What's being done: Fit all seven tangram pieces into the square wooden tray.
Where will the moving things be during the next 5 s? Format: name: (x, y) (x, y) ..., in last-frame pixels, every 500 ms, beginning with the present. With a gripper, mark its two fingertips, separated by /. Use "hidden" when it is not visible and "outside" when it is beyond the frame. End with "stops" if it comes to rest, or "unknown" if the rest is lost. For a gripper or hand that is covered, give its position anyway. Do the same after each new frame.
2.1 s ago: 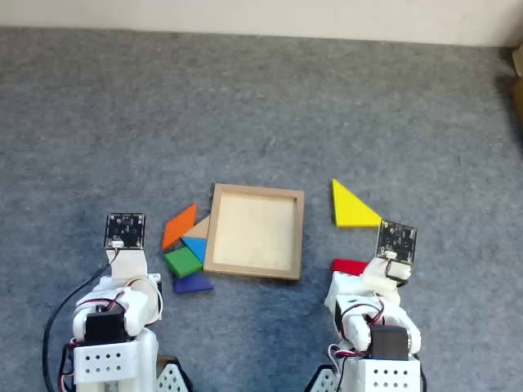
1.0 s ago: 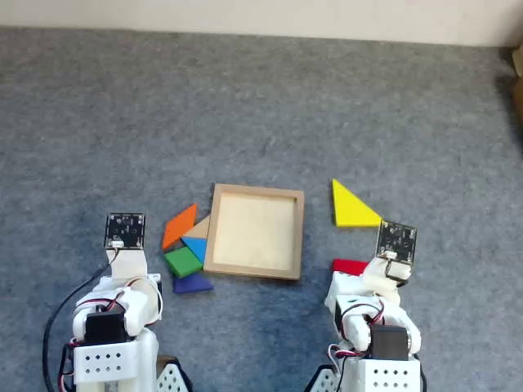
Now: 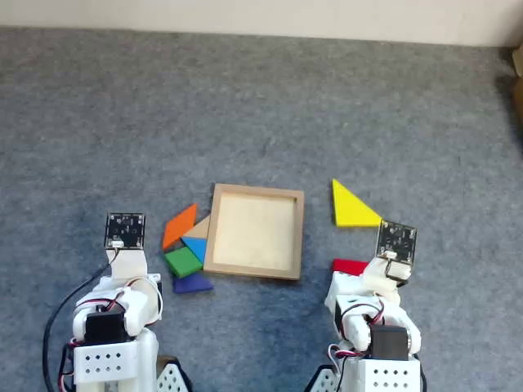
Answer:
large yellow triangle: (353, 209) (353, 209) (353, 209) (353, 209) (353, 209) (353, 209) (353, 209) (354, 209) (356, 209) (356, 208) (332, 203)
right gripper: (368, 272)/(374, 274) (371, 261)/(380, 265) (361, 231)/(381, 237) (352, 227)/(380, 218) (343, 220)/(374, 204) (333, 221)/(365, 200) (329, 226)/(361, 202) (332, 227)/(360, 203) (337, 226)/(362, 203) (337, 224)/(362, 202) (314, 222)/(338, 197)

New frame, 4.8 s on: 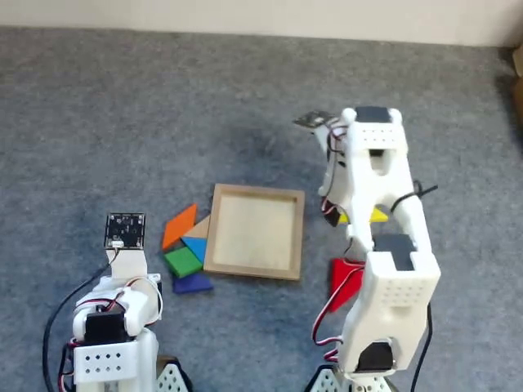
large yellow triangle: (354, 205) (300, 200) (260, 200) (260, 202) (259, 205) stops
large red triangle: (350, 278) (350, 278) hidden hidden hidden (350, 278) (350, 278) (350, 278) (350, 278) (346, 276) (337, 268)
right gripper: (335, 222)/(360, 199) (282, 221)/(305, 194) (252, 223)/(263, 189) (252, 227)/(264, 191) (252, 231)/(264, 193) (258, 234)/(271, 195) (284, 236)/(303, 201) (322, 247)/(346, 218) (378, 280)/(402, 254) (373, 285)/(394, 257) (348, 226)/(377, 212)

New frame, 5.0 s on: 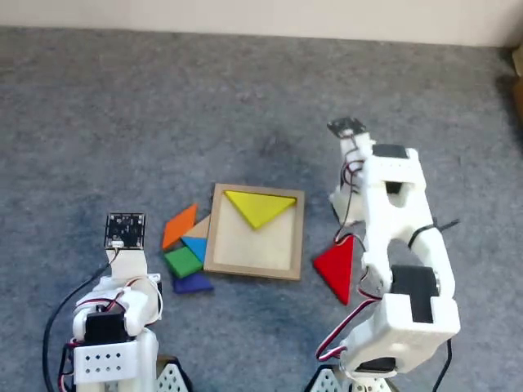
large red triangle: (337, 268) (337, 268) (337, 268) (337, 268) (338, 268) (338, 268) (338, 268) (337, 269) (328, 250) (316, 227) (301, 234)
right gripper: (348, 226)/(377, 212) (343, 229)/(379, 219) (326, 247)/(364, 242) (316, 259)/(354, 259) (316, 262)/(354, 264) (316, 263)/(352, 266) (316, 263)/(352, 267) (315, 264)/(351, 267) (306, 248)/(341, 249) (295, 226)/(330, 225) (279, 232)/(315, 233)

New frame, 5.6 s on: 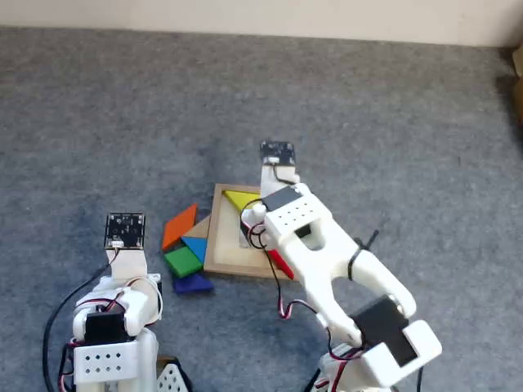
large red triangle: (283, 243) (282, 243) (282, 241) (283, 235) stops
right gripper: (259, 239)/(297, 242) (259, 239)/(296, 240) (258, 240)/(296, 238) (260, 242)/(297, 233) (263, 225)/(299, 219) (283, 210)/(319, 211) (321, 220)/(355, 223) (348, 243)/(377, 245) (354, 249)/(381, 253) (355, 255)/(379, 258) (355, 256)/(378, 259)

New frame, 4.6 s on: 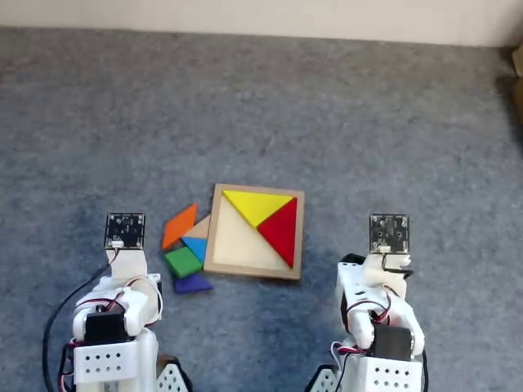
left gripper: (137, 266)/(131, 266) (137, 266)/(131, 266) (137, 266)/(131, 266) (137, 266)/(131, 266) (140, 266)/(134, 266) (141, 261)/(133, 258) (132, 249)/(119, 239) (150, 234)/(130, 214) (173, 237)/(149, 210) (186, 242)/(165, 215) (184, 236)/(168, 216)
right gripper: (355, 256)/(378, 259) (355, 256)/(378, 259) (356, 260)/(378, 262) (359, 269)/(376, 270) (363, 276)/(374, 277) stops

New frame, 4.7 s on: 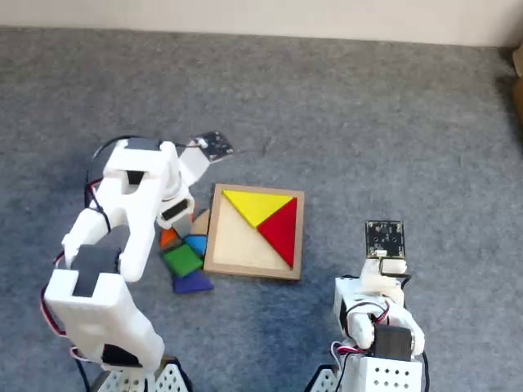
orange parallelogram: (177, 224) (177, 223) (197, 225) (217, 227) (232, 221) stops
left gripper: (185, 237)/(168, 216) (183, 235)/(169, 216) (205, 231)/(188, 218) (228, 228)/(206, 221) (243, 222)/(220, 217) (242, 219)/(215, 213) (238, 217)/(205, 209) (234, 214)/(195, 205) (224, 206)/(183, 198) (212, 205)/(171, 195) (198, 229)/(165, 212)

